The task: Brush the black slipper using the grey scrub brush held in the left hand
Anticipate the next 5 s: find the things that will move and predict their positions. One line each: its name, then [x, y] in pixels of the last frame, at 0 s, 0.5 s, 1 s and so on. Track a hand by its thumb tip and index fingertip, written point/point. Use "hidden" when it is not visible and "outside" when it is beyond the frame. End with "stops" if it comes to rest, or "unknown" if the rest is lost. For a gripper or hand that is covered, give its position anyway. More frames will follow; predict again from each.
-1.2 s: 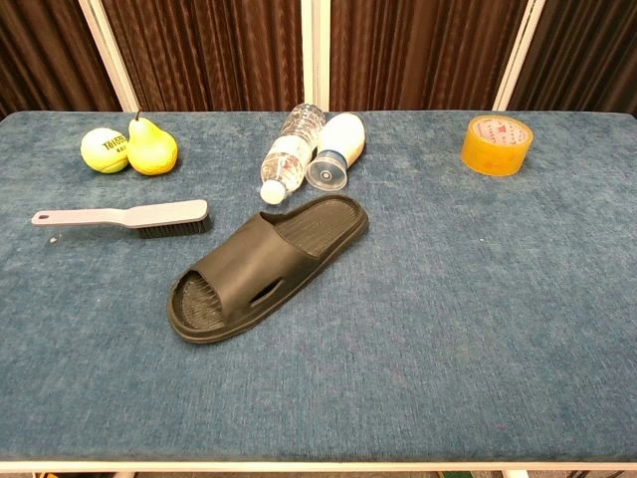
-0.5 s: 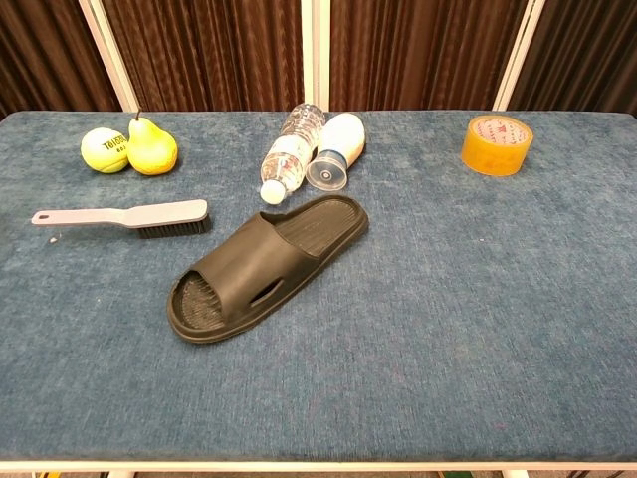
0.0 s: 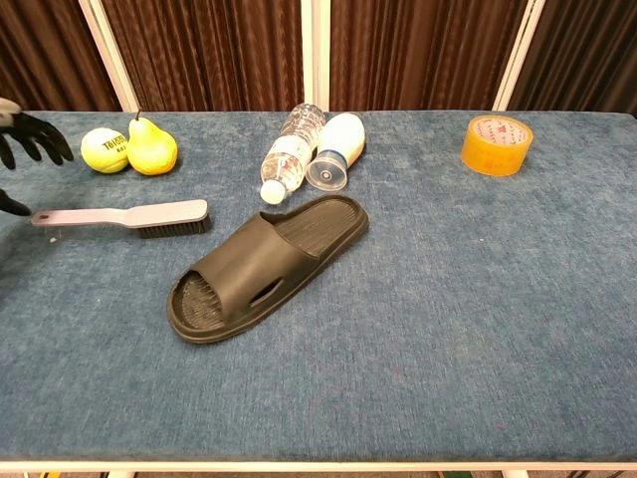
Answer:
grey scrub brush: [132, 217] [132, 217] [130, 219] [127, 221] [128, 176] [123, 136] [124, 180] [142, 218] [164, 215] [170, 228] [169, 228]
left hand: [29, 212]/[72, 159] [72, 244]/[101, 202] [93, 263]/[114, 218] [100, 270]/[104, 241] [103, 222]/[99, 212] [86, 184]/[90, 179] [76, 229]/[80, 223] [96, 262]/[98, 256] [125, 256]/[127, 250] [139, 268]/[142, 262] [139, 267]/[142, 261]
right hand: outside outside outside outside outside [607, 206]/[527, 92] [474, 235]/[387, 147] [369, 262]/[286, 199] [352, 259]/[282, 214] [348, 253]/[285, 217] [349, 253]/[286, 216]

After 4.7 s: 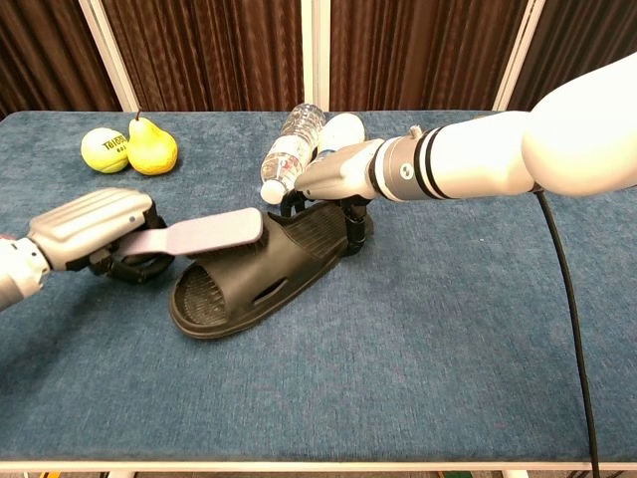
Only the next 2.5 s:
grey scrub brush: [168, 238] [169, 222] [165, 231] [150, 268] [94, 204] [89, 221]
left hand: [141, 280]/[144, 273] [138, 259]/[141, 253] [136, 273]/[138, 266] [115, 309]/[120, 303] [57, 240]/[60, 235] [82, 234]/[81, 171]
right hand: [348, 253]/[286, 216] [349, 252]/[286, 216] [349, 252]/[287, 216] [349, 252]/[289, 215] [368, 259]/[291, 196] [493, 168]/[417, 75]

